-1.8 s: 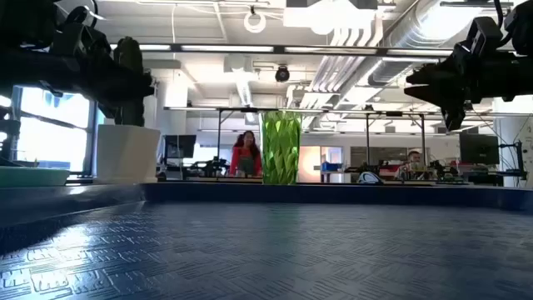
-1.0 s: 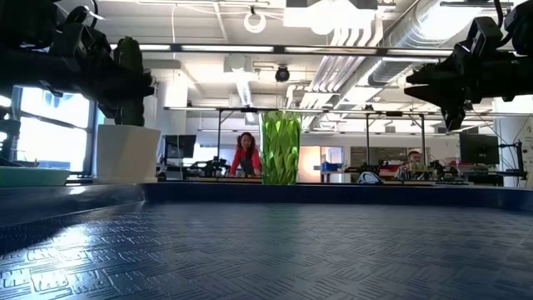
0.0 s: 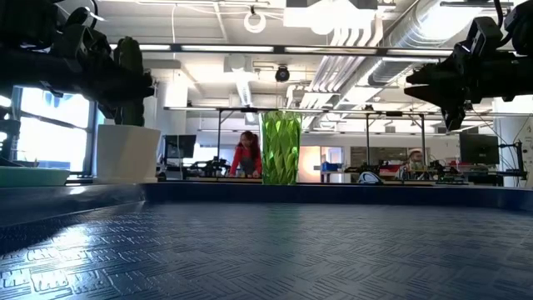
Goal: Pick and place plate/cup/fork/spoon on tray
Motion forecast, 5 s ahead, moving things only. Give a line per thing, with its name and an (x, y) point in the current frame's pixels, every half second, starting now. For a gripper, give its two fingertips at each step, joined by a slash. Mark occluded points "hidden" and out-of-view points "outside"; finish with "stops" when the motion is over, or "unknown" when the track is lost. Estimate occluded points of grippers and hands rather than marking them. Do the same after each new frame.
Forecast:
robot's left gripper: (155, 91)/(153, 83) (155, 91)/(153, 83) (155, 91)/(153, 83) (155, 91)/(153, 83) (156, 89)/(153, 80) (156, 92)/(155, 81) (158, 74)/(156, 61) (152, 22)/(147, 5) outside (233, 1)/outside (263, 28)/(264, 26)

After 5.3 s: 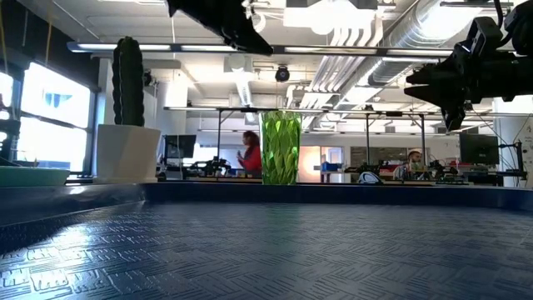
green faceted cup: (281, 148) (281, 148) (281, 148) (280, 148) (278, 147) (273, 147) (272, 141) (242, 100) (224, 69) (210, 52) (202, 62)
robot's left gripper: (272, 53)/(274, 51) (280, 87)/(279, 87) (280, 100)/(278, 99) (279, 114)/(277, 115) (278, 120)/(277, 121) (277, 121)/(277, 121) (276, 110)/(276, 110) (248, 59)/(248, 58) (228, 14)/(228, 13) outside outside

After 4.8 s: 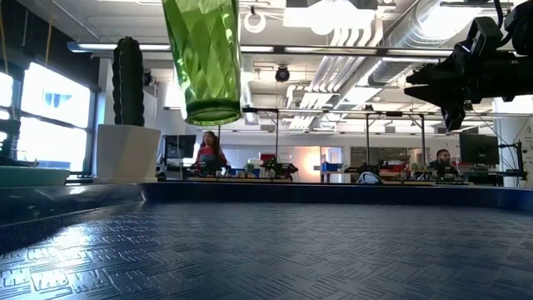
green faceted cup: (206, 46) (197, 86) (197, 106) (194, 118) (190, 118) stops
robot's left gripper: outside (186, 24)/(185, 23) (189, 56)/(188, 56) (191, 59)/(182, 54) (198, 47)/(183, 37) (202, 7)/outside outside outside outside outside outside
robot's right gripper: (407, 81)/(405, 89) (407, 81)/(405, 89) (407, 81)/(405, 89) (407, 81)/(405, 89) (407, 81)/(405, 89) (407, 81)/(405, 89) (407, 81)/(405, 89) (407, 81)/(405, 89) (411, 47)/(408, 55) (415, 19)/(416, 25) (399, 62)/(402, 65)

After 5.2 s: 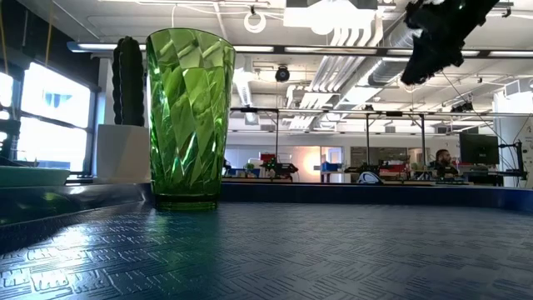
fork with pink handle: hidden hidden hidden hidden hidden hidden hidden hidden hidden (426, 167) (430, 141)
robot's right gripper: (402, 84)/(404, 86) (410, 128)/(412, 129) (418, 161)/(420, 160) (421, 178)/(421, 177) (417, 178)/(418, 176) (418, 184)/(416, 183) (427, 196)/(424, 195) (427, 197)/(427, 197) (426, 191)/(426, 191) (413, 165)/(413, 165) (411, 137)/(411, 137)

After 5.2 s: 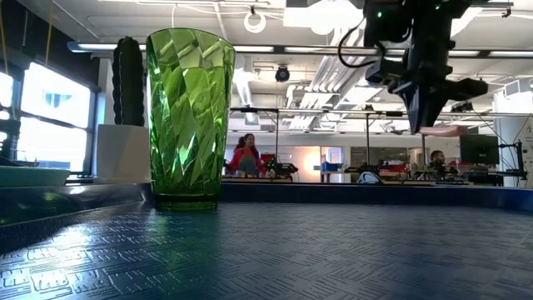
fork with pink handle: (431, 131) (471, 119) (499, 132) (514, 156) (516, 182) (516, 198) (517, 208) stops
robot's right gripper: (416, 132)/(417, 132) (450, 121)/(450, 121) (487, 125)/(487, 125) outside outside outside outside outside outside (429, 126)/(445, 128) (392, 86)/(404, 86)

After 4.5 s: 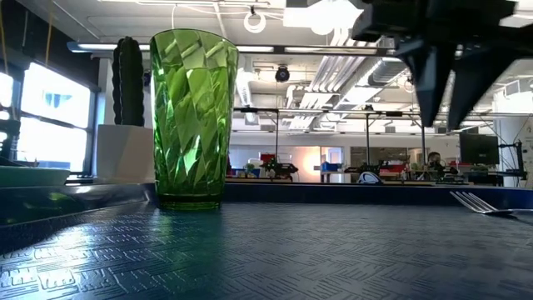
robot's left gripper: outside outside outside outside (184, 12)/outside (185, 47)/(191, 36) (185, 66)/(193, 57) (185, 64)/(192, 53) (192, 80)/(199, 71) (193, 79)/(194, 77) (195, 80)/(195, 80)
robot's right gripper: (429, 126)/(445, 128) (392, 86)/(404, 86) (359, 53)/(367, 55) (343, 36)/(350, 39) (327, 1)/(333, 6) outside outside stops

